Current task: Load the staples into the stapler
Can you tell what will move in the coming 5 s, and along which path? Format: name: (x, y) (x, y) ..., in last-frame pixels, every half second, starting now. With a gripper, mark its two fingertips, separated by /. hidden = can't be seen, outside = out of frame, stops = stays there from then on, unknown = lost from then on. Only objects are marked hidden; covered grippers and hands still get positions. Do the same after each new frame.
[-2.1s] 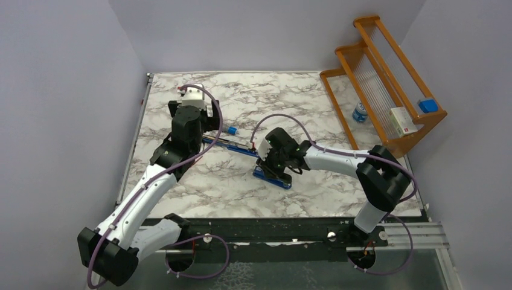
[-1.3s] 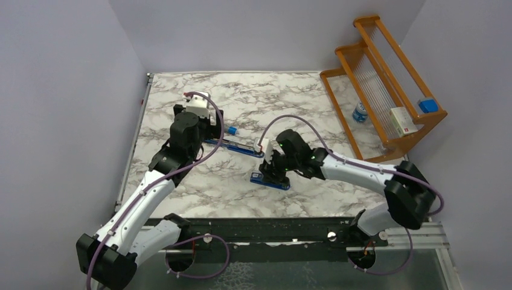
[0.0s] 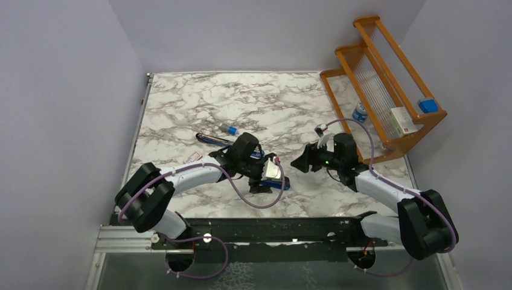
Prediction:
blue and black stapler: (270, 181) (270, 181) (271, 178) (273, 174) (278, 152) (278, 149) (278, 151) (277, 150) (273, 147) (272, 142) (280, 131)
robot's left gripper: (277, 173)/(273, 192) (279, 172)/(276, 188) (279, 175)/(277, 183) (278, 172)/(277, 177) (278, 145)/(281, 150) (279, 142)/(282, 147) (279, 144)/(282, 148) (281, 142)/(284, 146) (274, 140)/(278, 144) (241, 141)/(246, 144) (218, 134)/(232, 138)
robot's right gripper: (292, 162)/(300, 159) (292, 163)/(300, 160) (292, 163)/(300, 160) (296, 155)/(305, 153) (300, 137)/(308, 139) (295, 134)/(301, 137) (294, 137)/(297, 138) (290, 138)/(294, 140) (293, 138)/(293, 138) (301, 124)/(301, 124) (313, 104)/(313, 104)

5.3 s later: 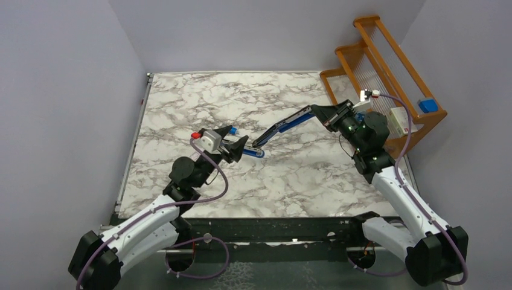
blue and black stapler: (284, 126) (284, 132) (284, 135) (282, 142) (278, 157) (271, 179) (267, 185) (266, 181) stops
robot's left gripper: (234, 126)/(248, 136) (264, 132)/(273, 151) (272, 140)/(275, 149) (272, 142)/(274, 148) (267, 159)/(267, 165) (262, 182)/(260, 187) (259, 181)/(258, 187) (260, 178)/(258, 185) (262, 154)/(263, 168) (219, 111)/(236, 118) (199, 114)/(217, 116)
robot's right gripper: (312, 107)/(312, 107) (310, 115)/(311, 115) (308, 117)/(309, 117) (313, 118)/(314, 119) (325, 112)/(328, 114) (317, 116)/(321, 119) (313, 121)/(318, 124) (306, 135)/(314, 138) (301, 135)/(312, 135) (268, 164)/(274, 152) (269, 184)/(272, 170)

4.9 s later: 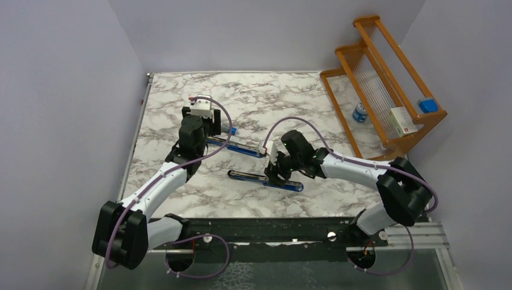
blue and black stapler: (266, 180) (265, 179) (256, 176) (243, 167) (232, 159) (227, 159) stops
robot's left gripper: (199, 114)/(218, 116) (196, 114)/(215, 115) (191, 113)/(210, 113) (179, 110)/(199, 109) (176, 111)/(197, 110) (175, 109)/(196, 108) (174, 109)/(195, 107) (174, 139)/(194, 138) (186, 149)/(204, 155) (185, 155)/(200, 163) (183, 154)/(195, 160)
robot's right gripper: (268, 183)/(271, 169) (271, 184)/(273, 174) (264, 183)/(265, 180) (244, 165)/(246, 162) (234, 161)/(235, 158) (228, 163)/(229, 160) (228, 166)/(233, 156) (243, 170)/(251, 159) (253, 172)/(261, 162) (258, 180)/(265, 169) (262, 182)/(268, 170)

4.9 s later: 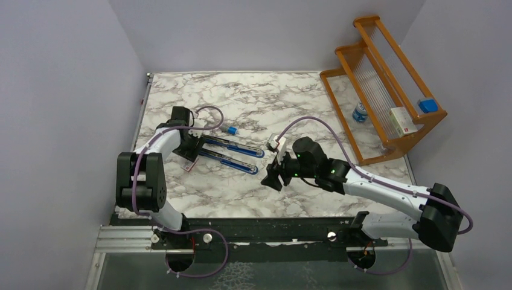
small white and red staple box: (190, 164) (191, 164) (190, 164) (190, 164) (190, 164) hidden hidden hidden hidden hidden (270, 133)
robot's left gripper: (182, 154)/(194, 160) (187, 152)/(200, 158) (187, 157)/(200, 163) (190, 159)/(199, 163) (191, 159)/(198, 163) (199, 156)/(205, 161) (238, 152)/(242, 159) (275, 134)/(275, 142) (271, 128)/(270, 135) (273, 124)/(272, 140) (276, 99)/(282, 116)
robot's right gripper: (261, 182)/(268, 170) (262, 184)/(268, 172) (262, 184)/(268, 172) (263, 184)/(268, 172) (263, 184)/(268, 172) (265, 179)/(272, 167) (286, 152)/(298, 146) (300, 160)/(311, 159) (299, 166)/(310, 165) (298, 166)/(309, 165) (299, 154)/(310, 151)

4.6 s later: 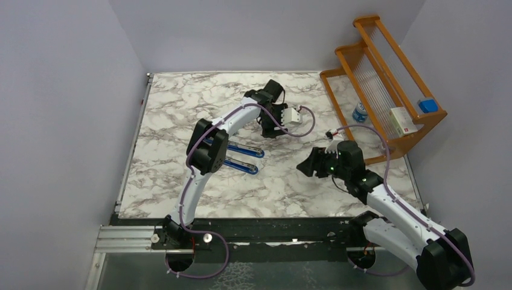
robot's left gripper: (274, 122)/(274, 138) (274, 91)/(283, 107) (238, 101)/(255, 104) (239, 101)/(257, 102) (240, 104)/(258, 103) (244, 107)/(258, 106) (250, 114)/(258, 111) (256, 119)/(260, 117) (258, 123)/(261, 122) (259, 126)/(261, 125) (260, 127)/(262, 126)
robot's right gripper: (298, 165)/(309, 165) (298, 151)/(310, 148) (283, 138)/(296, 129) (268, 134)/(278, 120) (268, 138)/(274, 124) (270, 135)/(273, 128) stops

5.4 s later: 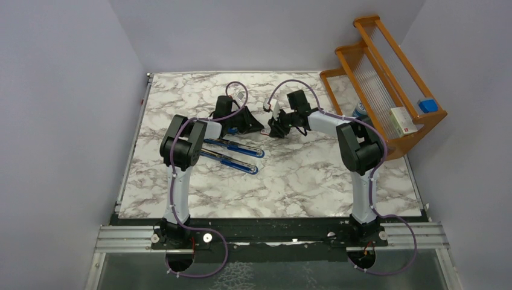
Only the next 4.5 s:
robot's right gripper: (270, 136)/(272, 130) (270, 136)/(272, 130) (270, 136)/(272, 130) (270, 136)/(272, 130) (270, 136)/(272, 130) (269, 141)/(273, 130) (274, 136)/(285, 128) (276, 136)/(285, 138) stops

